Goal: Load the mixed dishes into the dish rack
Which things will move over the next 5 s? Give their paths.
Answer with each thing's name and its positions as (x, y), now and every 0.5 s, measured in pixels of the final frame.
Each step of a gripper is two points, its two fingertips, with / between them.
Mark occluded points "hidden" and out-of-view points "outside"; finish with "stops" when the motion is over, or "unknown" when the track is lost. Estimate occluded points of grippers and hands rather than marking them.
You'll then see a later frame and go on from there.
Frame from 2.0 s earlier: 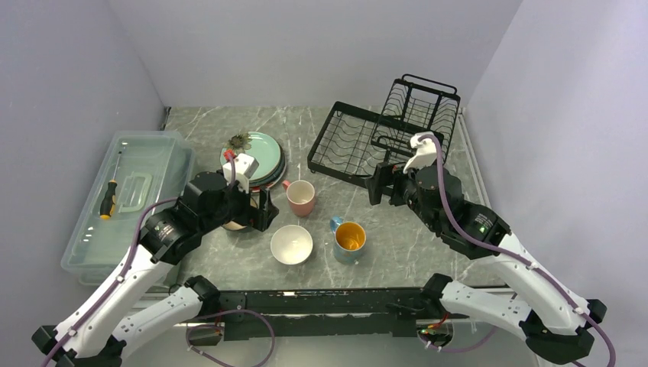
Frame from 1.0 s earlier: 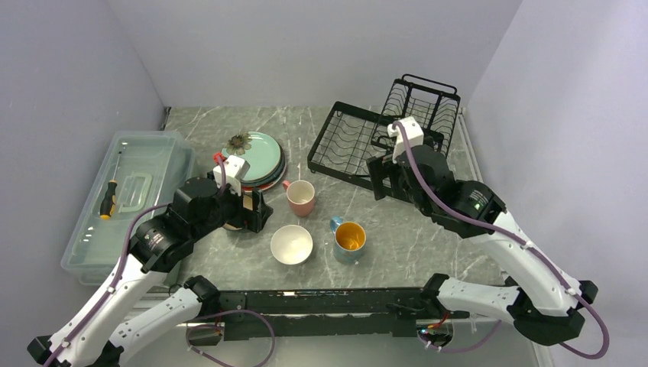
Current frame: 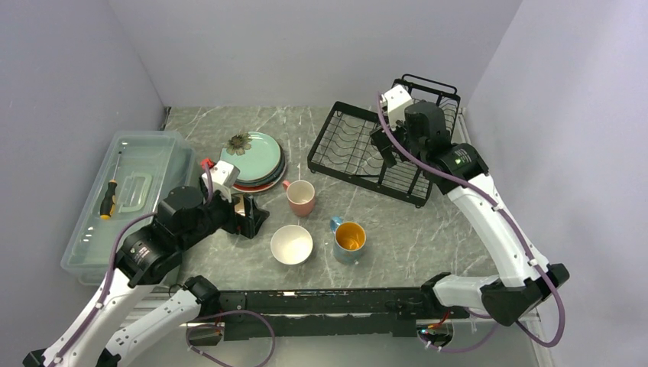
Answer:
black wire dish rack: (386, 143) (386, 143) (386, 143) (386, 143) (385, 145) (386, 146) (399, 149) (409, 150) (399, 146) (394, 145) (394, 145)
robot's right gripper: (388, 148)/(418, 130) (390, 148)/(418, 131) (387, 153)/(410, 136) (392, 150)/(403, 142) (394, 147)/(399, 144) (396, 147)/(401, 144) (401, 144)/(407, 143) (393, 137)/(398, 137) (370, 126)/(373, 126) (362, 123)/(370, 123) (358, 119)/(382, 118)

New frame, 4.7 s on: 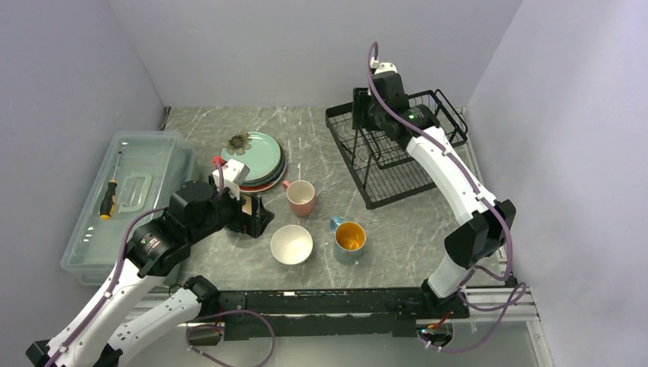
blue patterned mug with orange interior: (349, 241) (349, 241) (349, 241) (349, 241) (349, 241) (349, 241) (349, 241) (349, 244) (343, 244) (330, 233) (312, 225)
robot's left gripper: (247, 200)/(274, 214) (246, 200)/(273, 213) (262, 206)/(287, 218) (295, 226)/(320, 235) (316, 232)/(340, 236) (326, 235)/(346, 238) (331, 239)/(346, 241) (335, 242)/(339, 243) (332, 243)/(334, 244) (318, 231)/(319, 231) (296, 224)/(297, 224)
robot's right gripper: (356, 120)/(375, 119) (364, 129)/(391, 126) (373, 182)/(399, 178) (371, 204)/(397, 201) (379, 200)/(406, 198) (382, 204)/(408, 202) (383, 206)/(409, 204) (383, 206)/(409, 204) (382, 206)/(408, 204) (373, 204)/(398, 202) (355, 201)/(373, 199)

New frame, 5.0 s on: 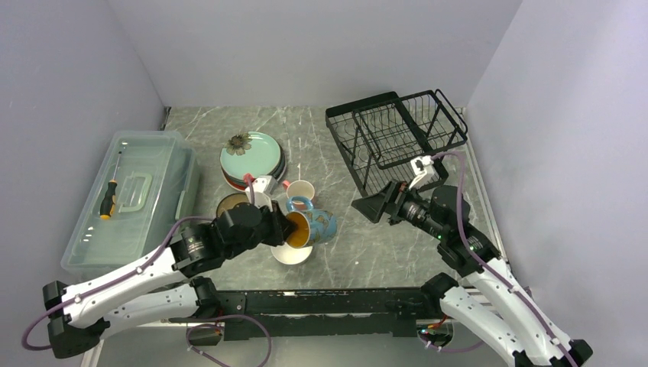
blue patterned mug with orange interior: (310, 225) (302, 216) (304, 201) (299, 193) (294, 185) (288, 182) (283, 179) (286, 180) (290, 181) (312, 183) (345, 185)
robot's left gripper: (295, 224)/(296, 224) (287, 214)/(289, 214) (289, 199)/(290, 200) (286, 187)/(287, 188) (282, 183)/(283, 184) (278, 180)/(279, 181) (274, 177)/(275, 178) (278, 179)/(279, 180) (280, 179)/(283, 182) (281, 185)/(293, 197) (279, 192)/(293, 204)
robot's right gripper: (353, 201)/(370, 200) (347, 204)/(354, 207) (331, 209)/(332, 212) (324, 204)/(320, 205) (306, 193)/(304, 190) (294, 187)/(294, 182) (286, 180)/(285, 173) (283, 176)/(282, 169) (285, 176)/(284, 169) (306, 177)/(312, 169) (332, 182)/(350, 174)

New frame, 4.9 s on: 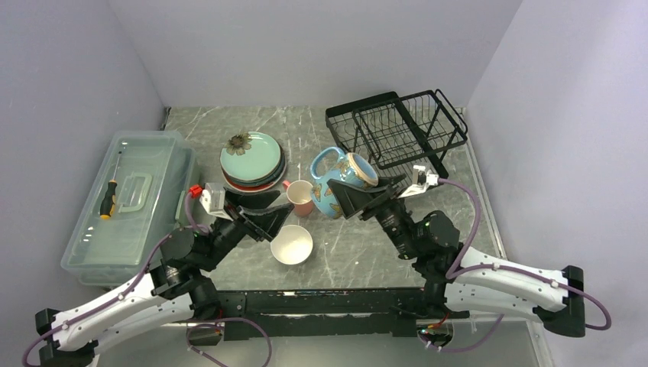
blue patterned mug with orange interior: (342, 183) (370, 199) (385, 204) (394, 200) (398, 194) (398, 189) (398, 183) (396, 179) (392, 174) stops
robot's left gripper: (280, 191)/(293, 203) (281, 192)/(297, 204) (279, 192)/(294, 205) (275, 196)/(290, 209) (268, 198)/(283, 211) (266, 199)/(281, 212) stops
robot's right gripper: (331, 179)/(347, 171) (351, 199)/(378, 189) (368, 199)/(399, 194) (381, 198)/(411, 200) (381, 188)/(411, 190) (384, 186)/(413, 185) (383, 180)/(410, 177) (379, 176)/(405, 171) (373, 172)/(399, 165) (370, 168)/(395, 162) (371, 176)/(395, 171)

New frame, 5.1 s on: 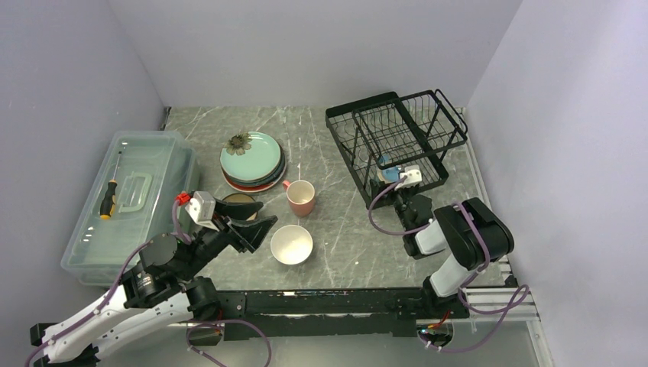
robot's left gripper: (263, 202)/(277, 215) (264, 202)/(278, 215) (262, 202)/(276, 215) (261, 201)/(276, 216) (260, 201)/(276, 216) (260, 201)/(276, 216) (260, 201)/(276, 216) (260, 201)/(276, 216) (249, 197)/(271, 213) (255, 197)/(282, 211) (265, 195)/(295, 205)
robot's right gripper: (372, 179)/(396, 173) (373, 179)/(397, 174) (372, 176)/(399, 172) (374, 179)/(401, 176) (376, 180)/(402, 179) (377, 182)/(404, 183) (377, 185)/(405, 185) (379, 185)/(407, 186) (383, 192)/(411, 196) (372, 204)/(398, 204) (354, 216)/(378, 209)

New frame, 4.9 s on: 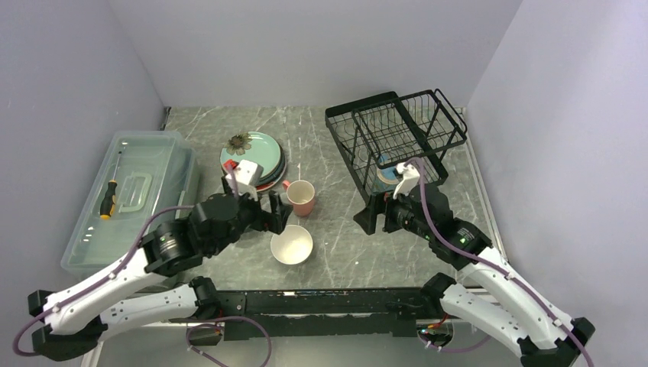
pink mug: (301, 198) (301, 198) (301, 198) (301, 198) (301, 198) (301, 198) (302, 200) (302, 191) (300, 175) (296, 171) (292, 169)
robot's left gripper: (263, 194)/(293, 205) (268, 191)/(295, 194) (270, 193)/(291, 189) (277, 193)/(294, 189) (282, 198)/(295, 195) (287, 198)/(294, 197) (290, 198)/(290, 198) (288, 193)/(288, 193) (286, 176)/(286, 176) (280, 175)/(280, 175) (271, 172)/(271, 172)
robot's right gripper: (356, 216)/(380, 209) (351, 214)/(377, 205) (357, 215)/(383, 206) (360, 218)/(386, 209) (363, 217)/(389, 209) (363, 219)/(389, 210) (363, 220)/(389, 211) (363, 220)/(389, 211) (354, 215)/(376, 207) (337, 202)/(348, 200) (320, 193)/(325, 195)

